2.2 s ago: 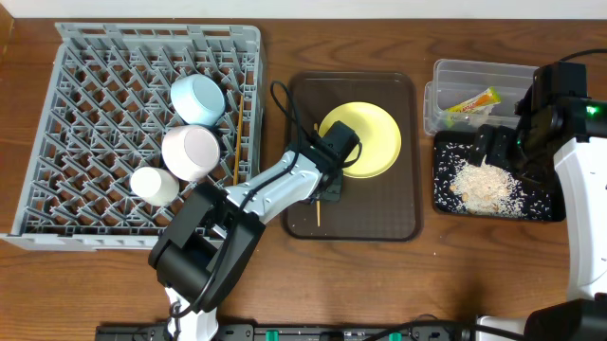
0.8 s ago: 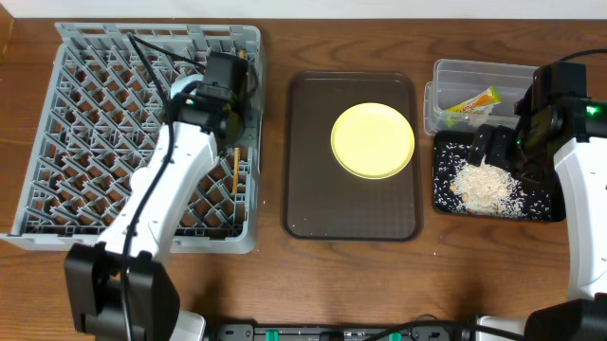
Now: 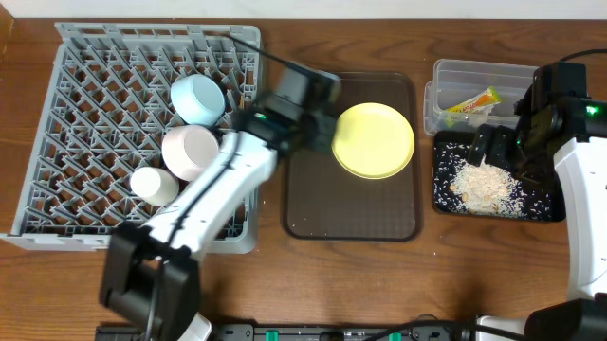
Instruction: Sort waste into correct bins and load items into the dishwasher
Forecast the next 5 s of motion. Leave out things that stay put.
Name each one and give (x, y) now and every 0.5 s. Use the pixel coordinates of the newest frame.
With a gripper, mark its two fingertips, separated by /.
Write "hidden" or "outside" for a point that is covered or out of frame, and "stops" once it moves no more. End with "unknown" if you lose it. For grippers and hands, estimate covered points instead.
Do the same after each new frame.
yellow plate: (373, 141) (371, 145) (351, 149) (333, 154) (327, 156) stops
left gripper: (296, 120)/(321, 129) (344, 155)/(363, 166) (359, 167)/(376, 177) (356, 168)/(373, 177) (353, 163)/(369, 173) (349, 154)/(367, 165) (356, 165)/(373, 175) (355, 168)/(372, 178) (355, 165)/(371, 174) stops

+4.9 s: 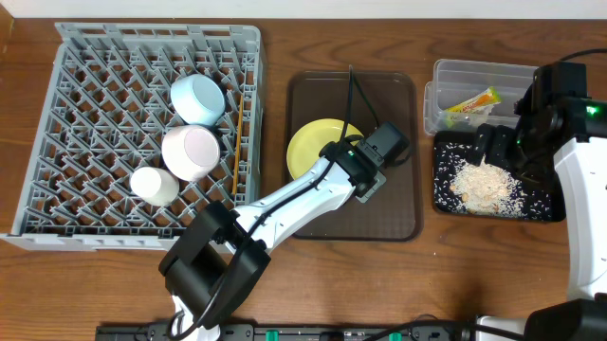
yellow plate: (327, 156) (327, 156) (327, 156) (327, 156) (326, 152) (319, 147) (307, 141) (286, 125) (266, 109) (255, 101) (243, 100)
left gripper: (354, 162)/(370, 171) (355, 162)/(372, 171) (359, 161)/(377, 171) (347, 159)/(364, 170) (341, 157)/(358, 170) (340, 159)/(348, 165) (329, 151)/(335, 157) (306, 132)/(312, 136) (283, 112)/(288, 116) (280, 97)/(280, 102) (269, 90)/(267, 95)

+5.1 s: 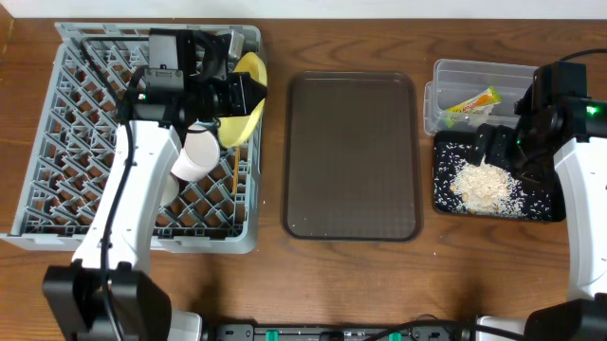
yellow plate: (241, 100) (240, 100) (247, 100) (245, 111) stops
left gripper: (266, 89)/(265, 94) (260, 83)/(260, 88) (259, 79)/(261, 84) (245, 83)/(249, 94) (228, 90)/(235, 109) (220, 106)/(226, 127) (212, 122)/(216, 144) (214, 154)/(239, 163) (191, 203)/(233, 205) (185, 214)/(230, 214) (185, 214)/(230, 214)
right gripper: (483, 131)/(473, 164) (483, 131)/(473, 164) (483, 131)/(473, 164) (483, 131)/(473, 164) (478, 126)/(470, 159) (466, 113)/(461, 146) (454, 101)/(451, 132) (447, 126)/(450, 156) (463, 184)/(492, 202) (467, 211)/(506, 221) (469, 225)/(510, 234)

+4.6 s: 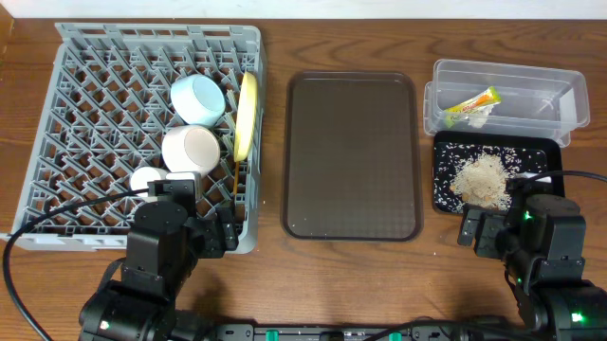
left gripper: (185, 214)/(230, 214) (185, 214)/(230, 214) (185, 214)/(230, 214) (185, 214)/(230, 214) (185, 214)/(230, 214) (185, 214)/(230, 214) (181, 211)/(227, 210) (165, 205)/(213, 198) (147, 201)/(198, 189) (157, 196)/(207, 193) (159, 195)/(210, 194)
right gripper: (467, 214)/(506, 224) (469, 228)/(511, 237) (469, 217)/(516, 228) (458, 191)/(511, 199) (444, 196)/(501, 190) stops

